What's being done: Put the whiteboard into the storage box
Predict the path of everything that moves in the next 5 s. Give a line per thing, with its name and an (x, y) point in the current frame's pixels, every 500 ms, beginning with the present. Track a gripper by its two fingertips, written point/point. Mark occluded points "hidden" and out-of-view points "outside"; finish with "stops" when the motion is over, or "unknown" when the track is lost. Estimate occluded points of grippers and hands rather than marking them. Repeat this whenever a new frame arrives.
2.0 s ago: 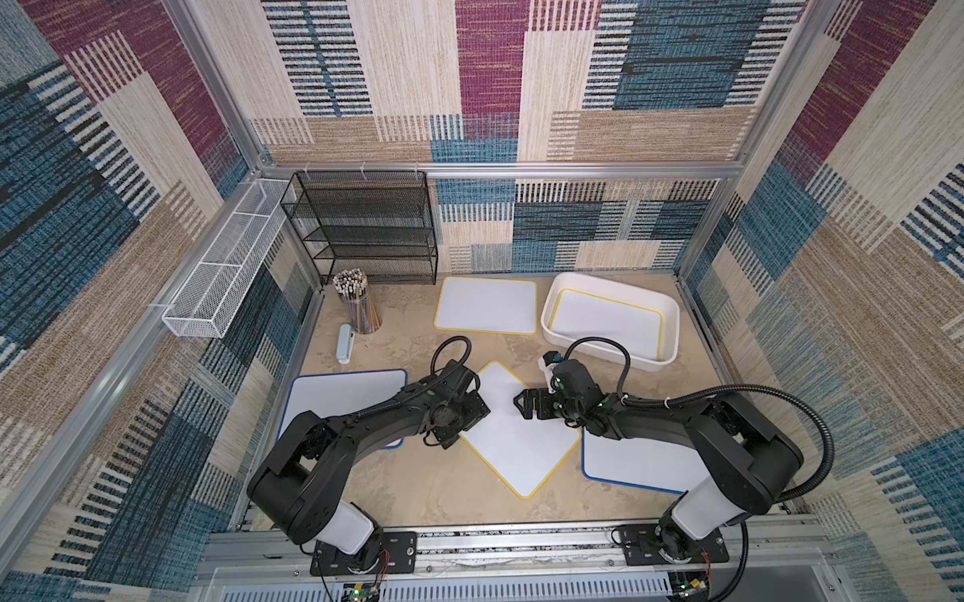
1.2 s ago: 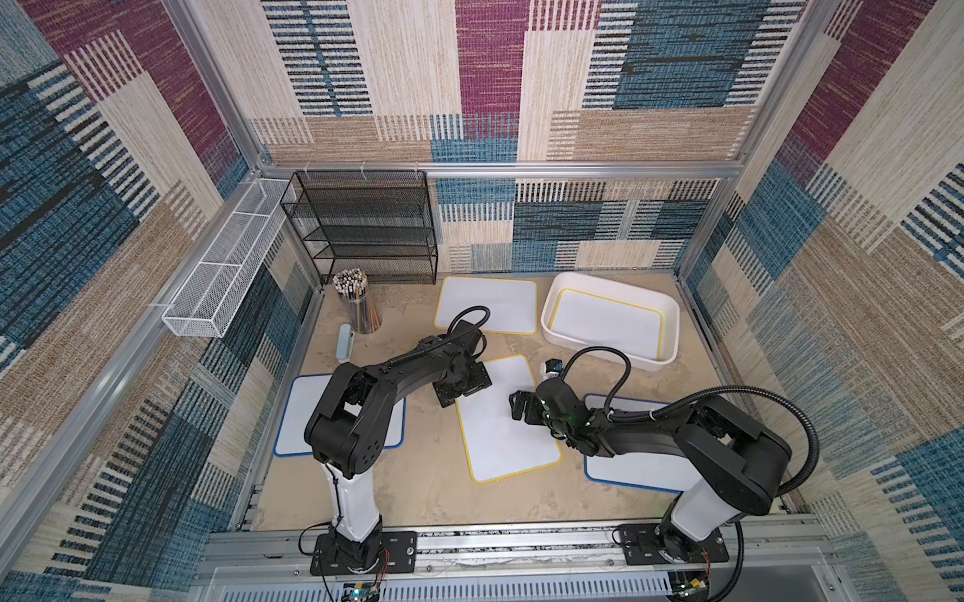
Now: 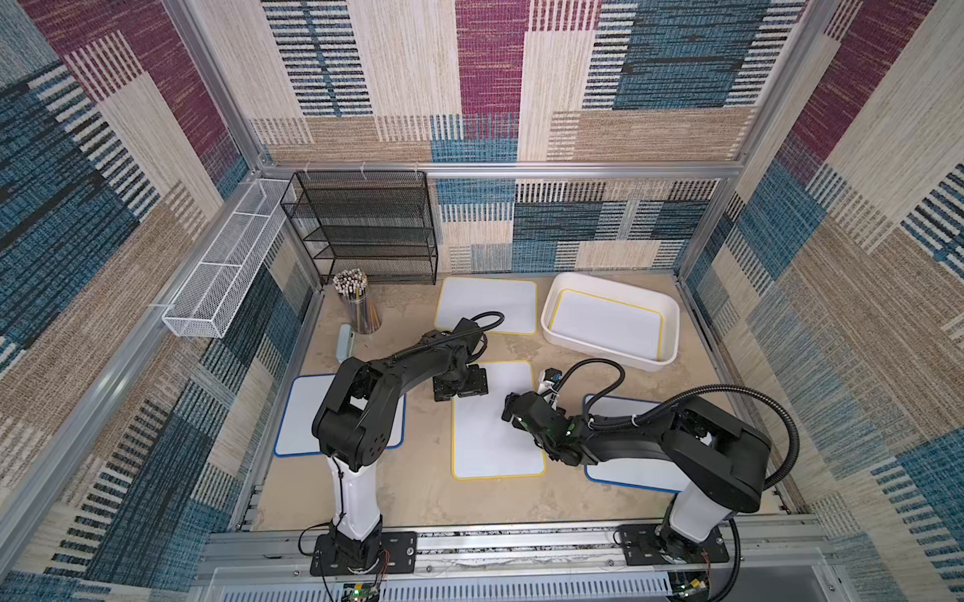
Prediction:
yellow-framed whiteboard: (496, 420) (496, 420) (496, 420) (496, 421) (495, 422) (502, 430) (509, 435) (512, 436) (511, 434) (513, 426) (514, 423)
robot's left gripper: (451, 398)/(482, 393) (447, 414)/(478, 408) (451, 415)/(482, 410) (455, 414)/(485, 408) (455, 414)/(485, 408) (456, 414)/(486, 407) (485, 401)/(512, 392) (485, 401)/(512, 391) (485, 399)/(511, 389) (480, 393)/(506, 382) (468, 391)/(495, 380)
robot's right gripper: (510, 402)/(544, 413) (514, 405)/(548, 415) (508, 413)/(545, 415) (501, 416)/(536, 417) (507, 409)/(536, 420) (519, 404)/(538, 431) (530, 386)/(549, 412) (538, 416)/(566, 441) (529, 423)/(558, 450) (520, 393)/(550, 415) (500, 375)/(532, 388)

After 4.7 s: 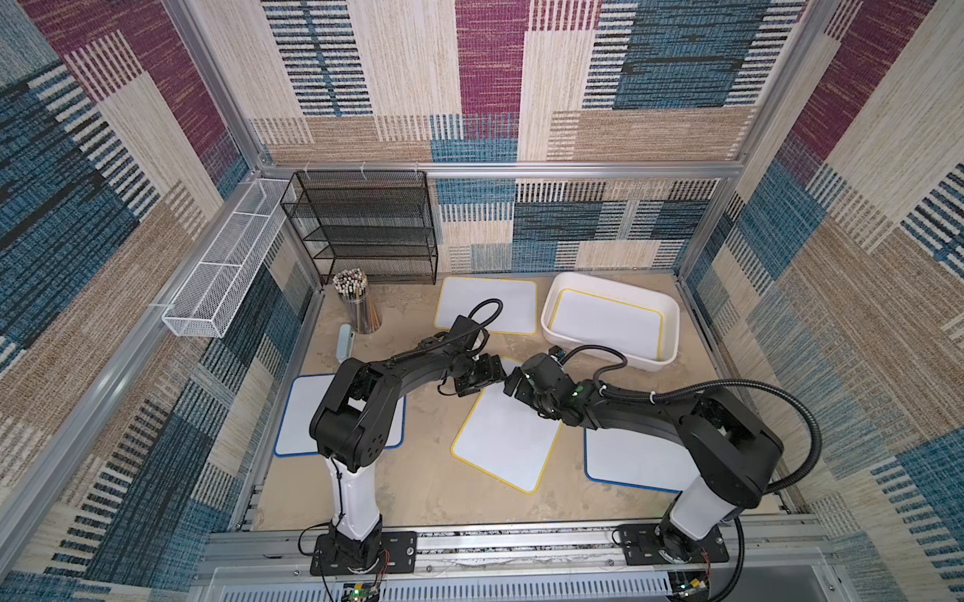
robot's right gripper: (505, 381)/(536, 398) (513, 374)/(546, 387) (533, 417)/(568, 435) (516, 407)/(549, 422) (515, 392)/(550, 402) (525, 398)/(561, 407) (515, 399)/(551, 408) (518, 395)/(549, 409) (528, 399)/(543, 426) (538, 401)/(548, 432) (526, 383)/(542, 407)

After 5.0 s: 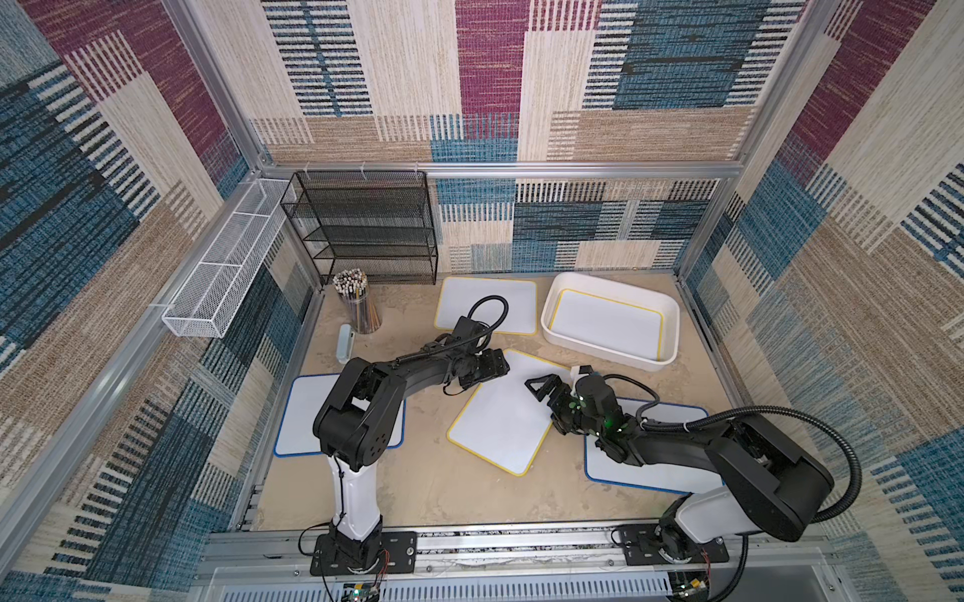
yellow-framed whiteboard: (512, 411) (513, 410) (514, 410) (515, 412) (518, 406) (531, 374) (571, 331) (603, 312) stops
robot's left gripper: (483, 383)/(508, 374) (483, 384)/(508, 374) (483, 385)/(508, 375) (481, 391)/(506, 378) (472, 400)/(497, 386) (458, 377)/(479, 358) (451, 356)/(472, 339) (461, 343)/(489, 339) (464, 343)/(495, 346) (473, 348)/(504, 354) (475, 351)/(505, 356)
robot's right gripper: (526, 383)/(542, 407) (529, 384)/(542, 405) (536, 394)/(542, 404) (538, 395)/(541, 399) (541, 391)/(543, 393) (554, 361)/(556, 363) (598, 313)/(599, 315) (625, 323)/(624, 326) (632, 327)/(631, 330) (632, 329)/(631, 332) (627, 323)/(625, 328)

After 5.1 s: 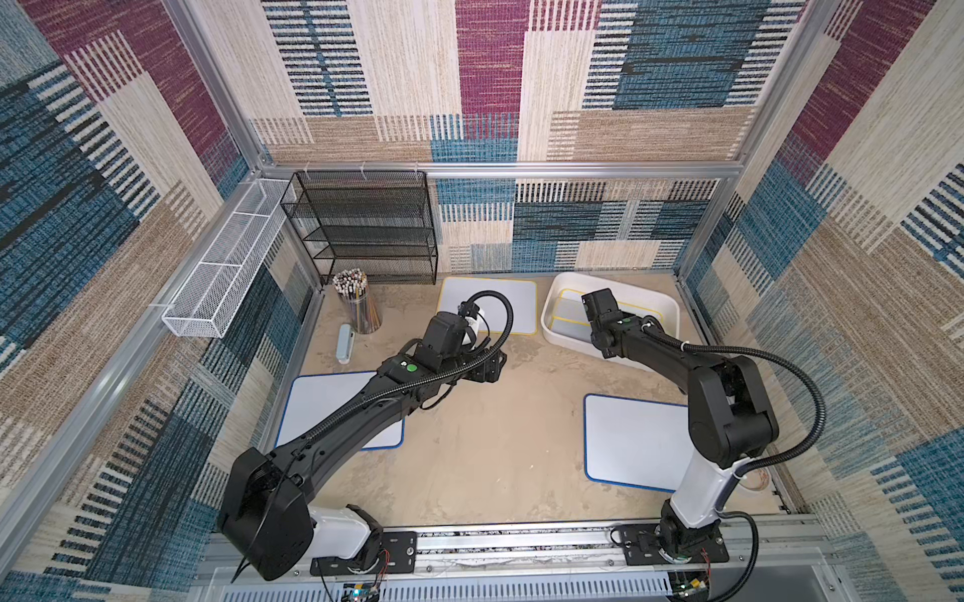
blue-framed whiteboard: (649, 444) (649, 444) (649, 444) (649, 444) (649, 444) (649, 444) (649, 444) (646, 442) (643, 441) (625, 432) (565, 412)
robot's left gripper: (475, 352)/(505, 357) (473, 352)/(503, 357) (473, 352)/(503, 356) (472, 352)/(503, 356) (472, 352)/(502, 355) (471, 356)/(501, 358) (471, 357)/(502, 358) (469, 359)/(500, 360) (446, 354)/(476, 350) (423, 346)/(452, 338) (384, 342)/(413, 328)
robot's right gripper: (626, 325)/(624, 331) (622, 325)/(617, 340) (620, 313)/(614, 342) (614, 306)/(609, 341) (609, 308)/(608, 343) (611, 313)/(618, 349) (597, 337)/(618, 368) (584, 367)/(613, 391) (562, 392)/(593, 411) (532, 389)/(563, 405) (439, 378)/(471, 390)

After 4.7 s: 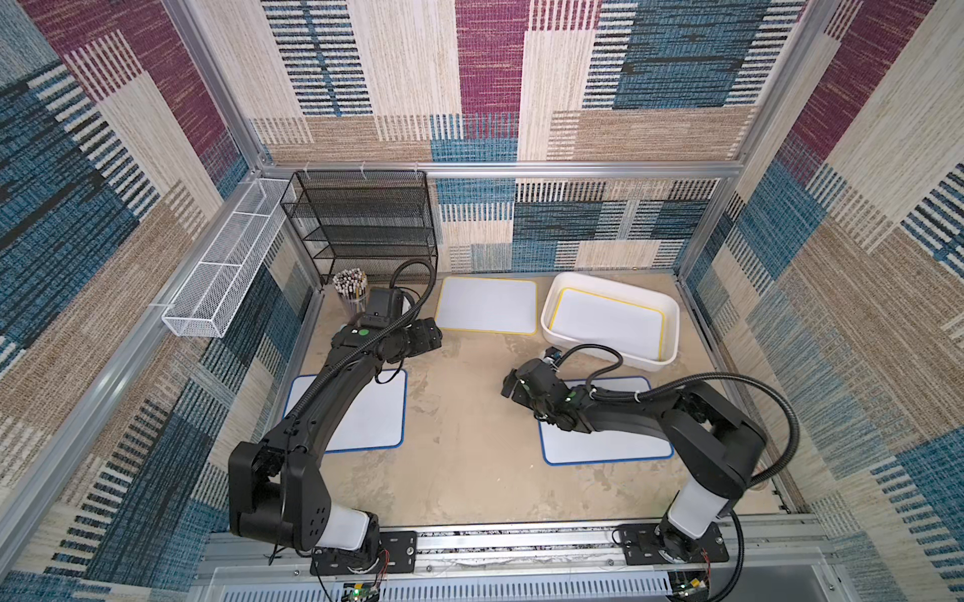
blue-framed whiteboard: (600, 420) (548, 408) (525, 403) stops
robot's left gripper: (410, 344)/(439, 334) (383, 343)/(412, 329) (425, 354)/(453, 345) (465, 369)/(494, 368) (468, 377)/(496, 377) (475, 380)/(502, 382) (481, 393)/(507, 401) (482, 409)/(509, 415) (475, 399)/(504, 402) (470, 395)/(499, 395) (468, 388)/(497, 387)
robot's right gripper: (504, 382)/(535, 397) (446, 376)/(479, 388) (509, 396)/(540, 414) (548, 412)/(576, 438) (554, 421)/(582, 447) (544, 414)/(571, 440) (537, 408)/(565, 432) (537, 406)/(567, 427) (539, 411)/(571, 429) (540, 411)/(573, 427) (545, 404)/(578, 421)

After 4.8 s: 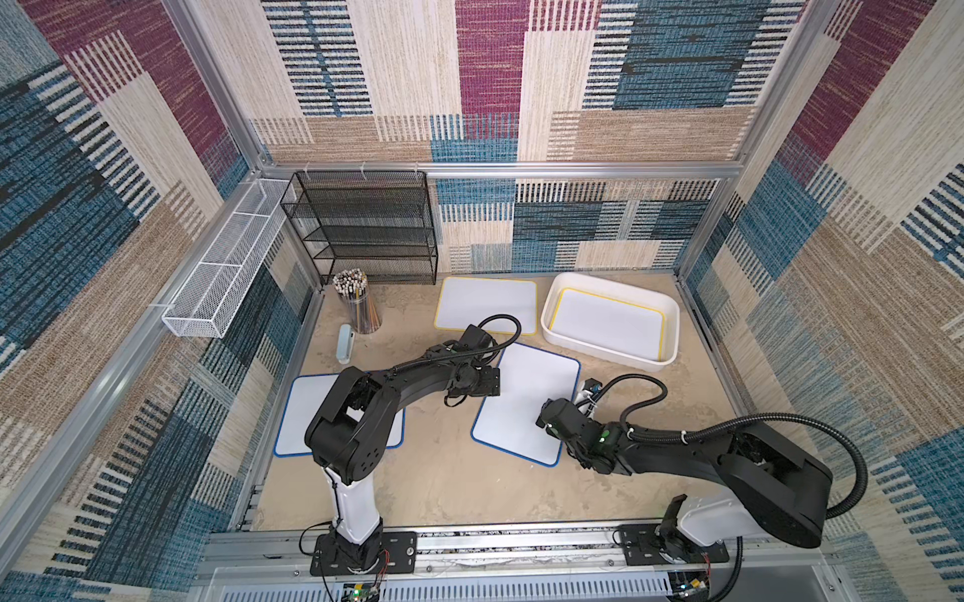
robot's left gripper: (468, 388)/(497, 387) (481, 381)/(510, 380) (489, 379)/(517, 377) (491, 379)/(519, 377) (488, 379)/(516, 377) (482, 380)/(511, 378) (476, 383)/(505, 381) (474, 387)/(503, 385) (479, 390)/(508, 385) stops
robot's right gripper: (545, 407)/(578, 424) (532, 399)/(566, 414) (529, 399)/(561, 415) (541, 393)/(561, 420) (544, 389)/(558, 418) (544, 387)/(556, 415) (546, 382)/(551, 414) (536, 371)/(555, 397) (536, 378)/(562, 396) (547, 379)/(577, 392) (543, 392)/(578, 405)

